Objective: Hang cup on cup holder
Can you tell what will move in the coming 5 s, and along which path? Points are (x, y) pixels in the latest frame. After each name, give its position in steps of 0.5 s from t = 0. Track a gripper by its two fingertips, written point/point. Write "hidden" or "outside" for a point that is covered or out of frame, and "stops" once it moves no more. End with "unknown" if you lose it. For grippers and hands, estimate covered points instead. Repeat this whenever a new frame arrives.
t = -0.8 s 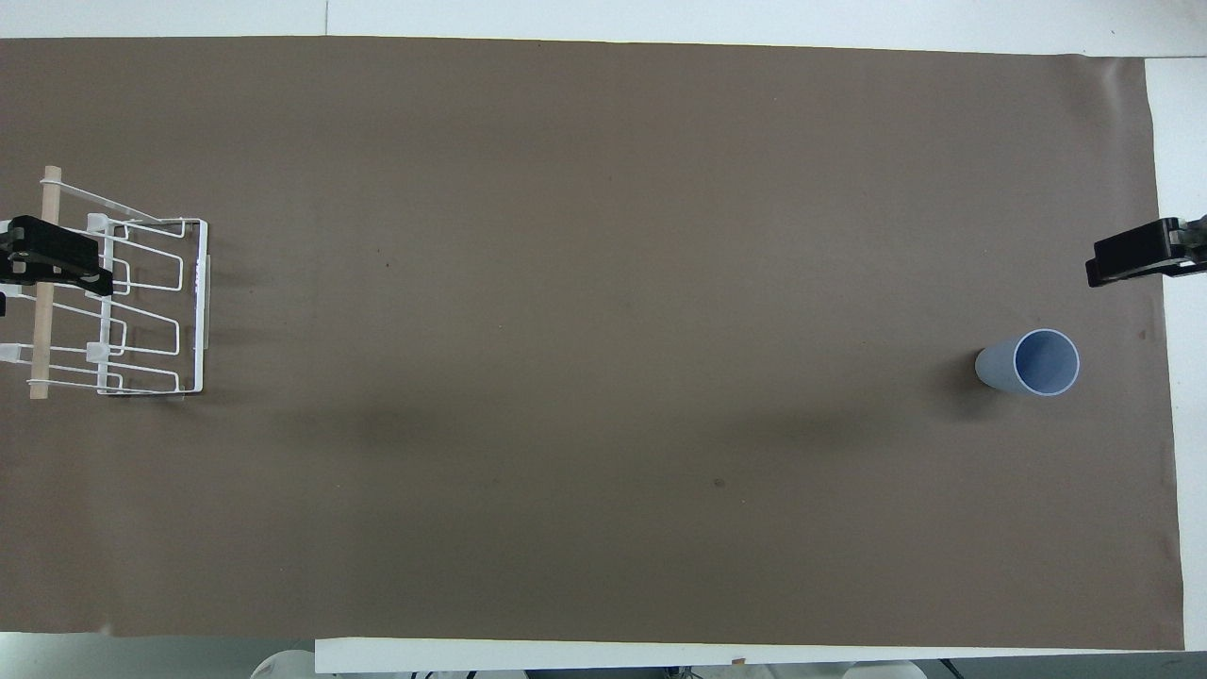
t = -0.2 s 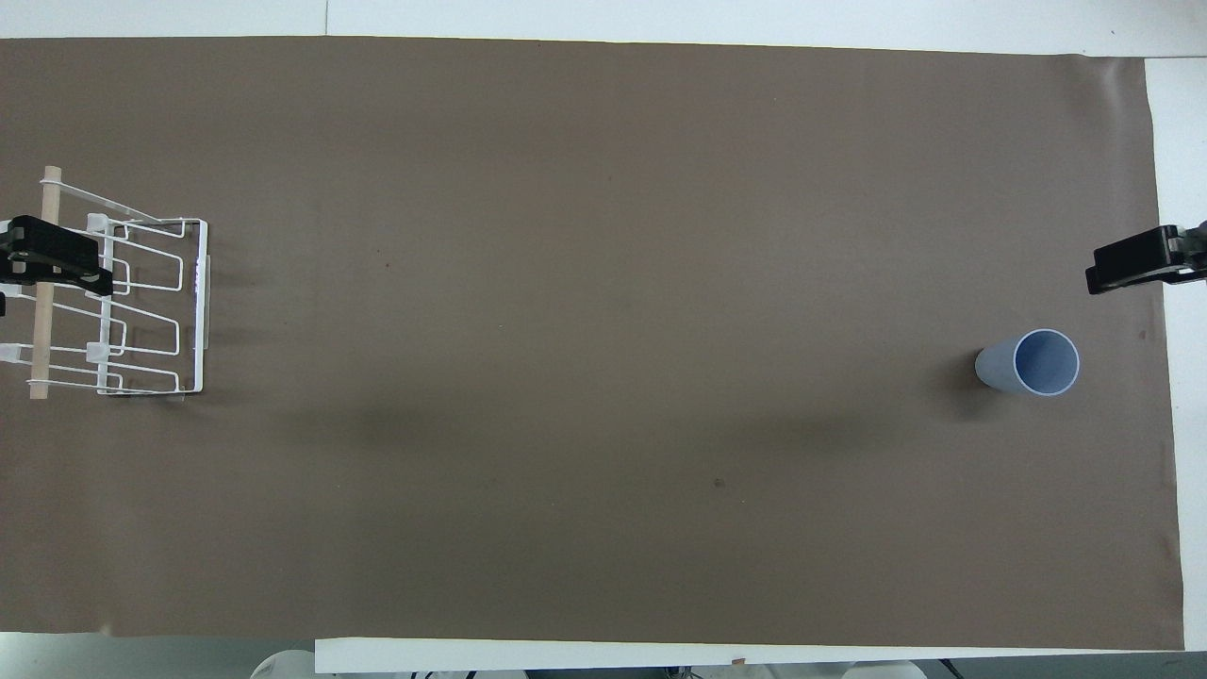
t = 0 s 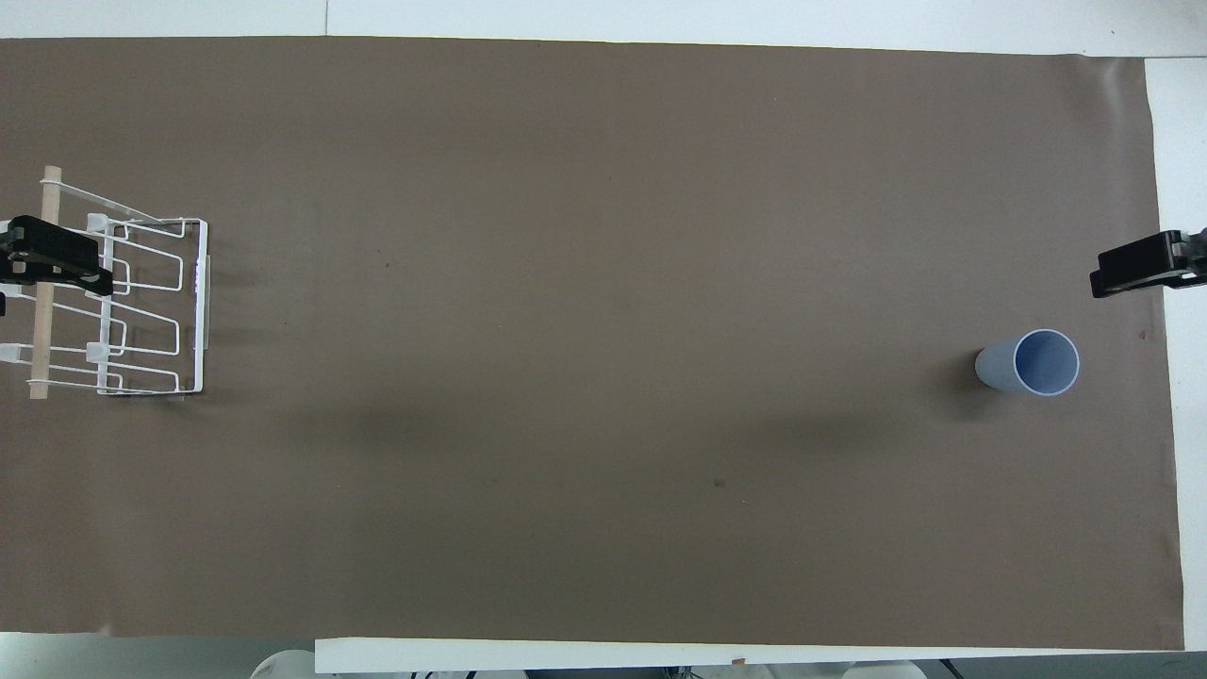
light blue cup: (1030, 362) (1030, 362) (1030, 362) (1030, 362) (1031, 361) (917, 323) (677, 275) (542, 271) (471, 286) (455, 300) (454, 299)
robot's left gripper: (100, 283)/(0, 305) (100, 283)/(0, 305) (100, 284)/(1, 305) (100, 283)/(0, 305) (96, 277)/outside (99, 275)/outside (135, 240)/(43, 283) (266, 202)/(227, 298) (380, 222)/(364, 326) (434, 253)/(420, 353) (451, 261)/(442, 338)
robot's right gripper: outside/(1101, 286) (1172, 325)/(1093, 342) (1124, 338)/(1059, 352) (1089, 360)/(1039, 365) (1055, 362)/(1051, 362) (959, 327)/(956, 328) (697, 291)/(694, 290) (524, 300)/(521, 298) (482, 318)/(480, 316) (478, 326)/(475, 324) (475, 324)/(472, 322)

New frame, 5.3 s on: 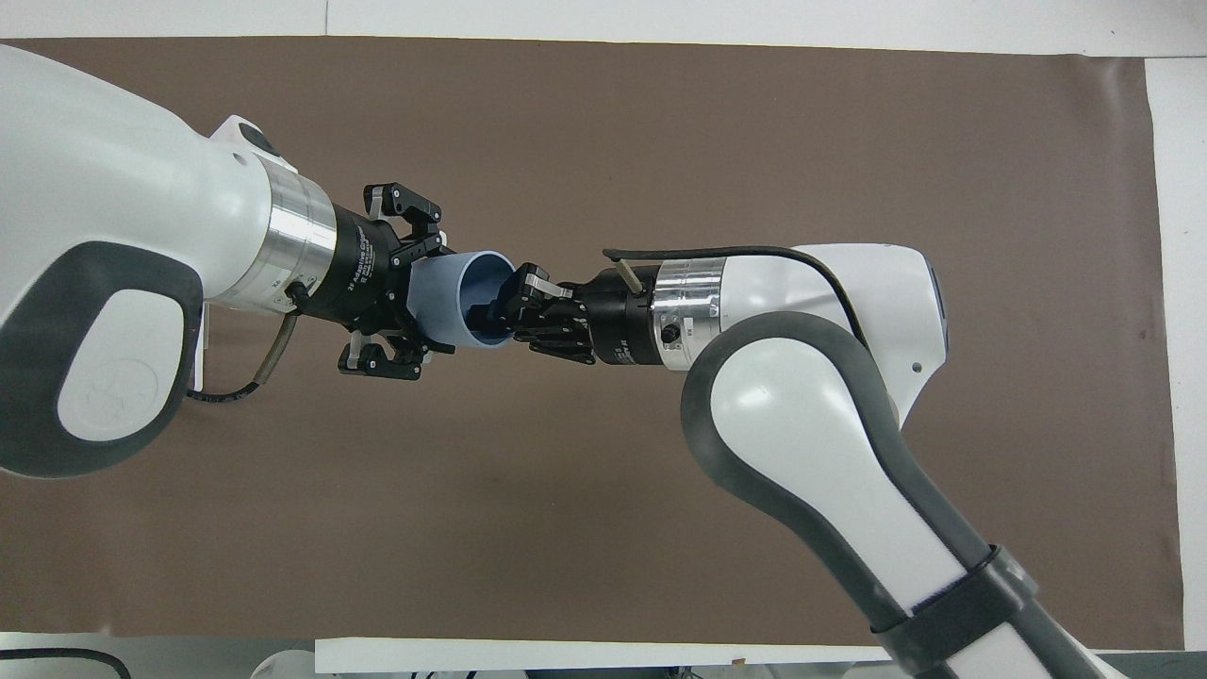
light blue cup: (453, 300) (404, 277) (250, 252) (86, 169) (50, 153) (54, 176) (56, 195) (132, 238) (132, 238) hidden (132, 238)
robot's left gripper: (450, 260)/(442, 338) (400, 239)/(390, 316) (224, 205)/(201, 278) (100, 152)/(58, 211) (48, 133)/(20, 193) (48, 157)/(23, 216) (53, 179)/(31, 237) (52, 174)/(25, 246) (35, 151)/(13, 229) outside (10, 200)/outside
robot's right gripper: (474, 324)/(471, 321) (510, 304)/(475, 270) (651, 229)/(607, 176) (832, 216)/(765, 194) (1091, 250)/(983, 245) (1185, 289)/(1065, 288) (1169, 295)/(1050, 296) stops

